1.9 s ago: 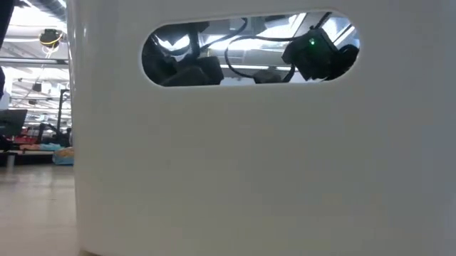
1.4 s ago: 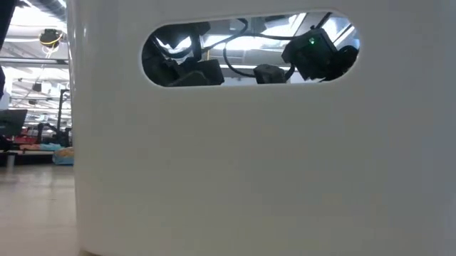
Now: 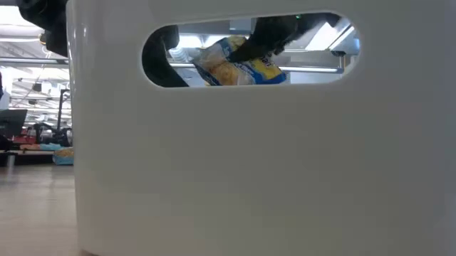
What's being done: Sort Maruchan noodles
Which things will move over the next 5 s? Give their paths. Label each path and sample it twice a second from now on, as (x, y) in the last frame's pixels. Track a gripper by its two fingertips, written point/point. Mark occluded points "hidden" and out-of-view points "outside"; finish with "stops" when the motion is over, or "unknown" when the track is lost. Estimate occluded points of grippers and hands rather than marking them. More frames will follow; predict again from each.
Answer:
blue and yellow noodle packet: (237, 68) (243, 82) (246, 91) hidden hidden hidden hidden hidden hidden hidden hidden
robot's left gripper: (198, 111)/(197, 102) (183, 88)/(180, 77) (177, 92)/(175, 81) (177, 91)/(176, 80) (178, 91)/(176, 80) (178, 91)/(177, 80) (178, 90)/(178, 81) (179, 90)/(178, 81) (179, 90)/(178, 81) (184, 82)/(185, 70) (177, 131)/(181, 120)
robot's right gripper: (230, 55)/(229, 58) (233, 66)/(230, 67) (239, 99)/(236, 99) (235, 120)/(232, 120) (234, 126)/(229, 127) (241, 102)/(235, 105) (225, 108)/(225, 108) (210, 106)/(209, 106) (204, 109)/(204, 110) (286, 32)/(282, 45) (347, 99)/(349, 101)

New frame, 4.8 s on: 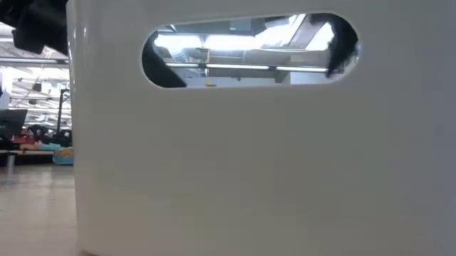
robot's left gripper: (184, 102)/(186, 90) (176, 155)/(181, 147) (176, 156)/(181, 147) (176, 156)/(181, 147) (177, 156)/(182, 147) (177, 156)/(182, 147) (178, 154)/(183, 145) (178, 154)/(183, 145) (181, 150)/(187, 141) (185, 135)/(191, 127) (137, 155)/(141, 149)
robot's right gripper: (330, 68)/(329, 74) (340, 120)/(345, 118) (344, 148)/(346, 147) (340, 150)/(341, 149) (343, 140)/(344, 139) (348, 158)/(349, 157) (326, 155)/(325, 156) (279, 154)/(279, 156) (253, 119)/(252, 122) (304, 162)/(303, 162) (249, 162)/(248, 162)

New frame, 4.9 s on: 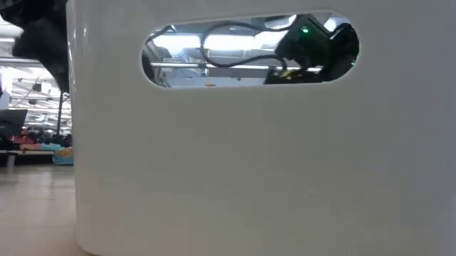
white plastic bin with handle slot: (265, 127) (252, 128) (252, 128) (240, 128) (228, 128) stops
robot's left gripper: (148, 156)/(152, 149) (104, 163)/(107, 156) (96, 143)/(97, 124) (96, 179)/(106, 172) (103, 162)/(116, 161) (123, 109)/(128, 90) (108, 168)/(117, 161) (79, 148)/(92, 146) (131, 112)/(141, 111) (164, 133)/(165, 135) (188, 146)/(189, 147)
robot's right gripper: (260, 162)/(260, 163) (204, 156)/(205, 157) (181, 119)/(183, 120) (188, 154)/(189, 153) (178, 145)/(179, 144) (175, 121)/(176, 120) (183, 143)/(183, 141) (188, 130)/(188, 130) (248, 85)/(247, 86) (279, 144)/(281, 144) (269, 144)/(271, 144)

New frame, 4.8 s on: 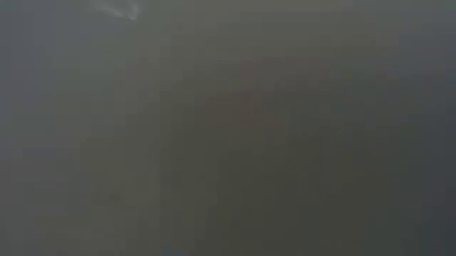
robot's left gripper: (175, 146)/(176, 146) (195, 153)/(197, 152) (202, 158)/(204, 157) (175, 137)/(178, 135) (166, 109)/(173, 104) (212, 99)/(218, 89) (235, 99)/(239, 94) (241, 115)/(245, 111) (242, 127)/(245, 126) (244, 118)/(244, 118) (243, 111)/(243, 111)
robot's right gripper: (268, 138)/(270, 138) (270, 148)/(272, 147) (267, 144)/(268, 144) (287, 125)/(288, 126) (285, 96)/(286, 96) (289, 125)/(289, 125) (307, 123)/(308, 122) (317, 120)/(318, 118) (318, 120)/(318, 119) (318, 118)/(318, 117) (319, 97)/(319, 97)

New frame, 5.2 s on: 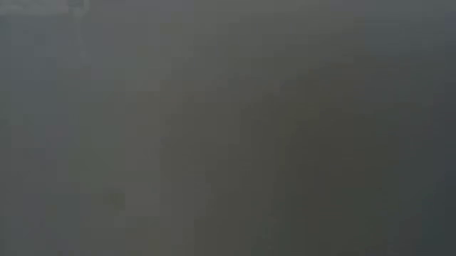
robot's left gripper: (240, 111)/(240, 111) (234, 122)/(235, 122) (231, 127)/(232, 127) (202, 70)/(205, 65) (147, 131)/(153, 130) (168, 161)/(171, 162) (199, 148)/(201, 149) (167, 139)/(172, 138) (199, 157)/(204, 158) (235, 146)/(241, 144) (195, 135)/(200, 134)
robot's right gripper: (320, 96)/(320, 96) (319, 96)/(320, 96) (319, 96)/(320, 96) (310, 83)/(309, 85) (290, 91)/(288, 93) (300, 111)/(297, 113) (295, 113)/(294, 116) (263, 126)/(271, 136) (285, 151)/(292, 157) (318, 145)/(321, 152) (298, 137)/(305, 155)

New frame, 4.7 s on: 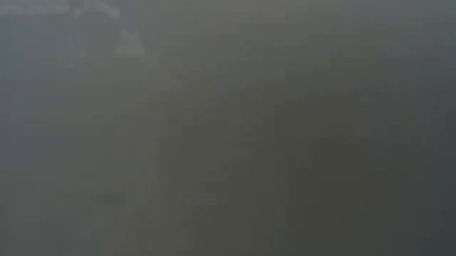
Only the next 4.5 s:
robot's left gripper: (227, 128)/(232, 126) (194, 152)/(199, 152) (208, 172)/(214, 175) (221, 165)/(227, 166) (223, 155)/(229, 154) (231, 147)/(238, 145) (199, 109)/(204, 103) (174, 91)/(175, 83) (149, 81)/(148, 68) (152, 77)/(153, 64)
robot's right gripper: (306, 127)/(308, 145) (296, 146)/(306, 167) (284, 146)/(294, 173) (271, 138)/(282, 169) (272, 131)/(279, 164) (271, 121)/(269, 142) (276, 106)/(273, 114) (262, 4)/(257, 20) (235, 31)/(232, 46) (241, 68)/(238, 80)

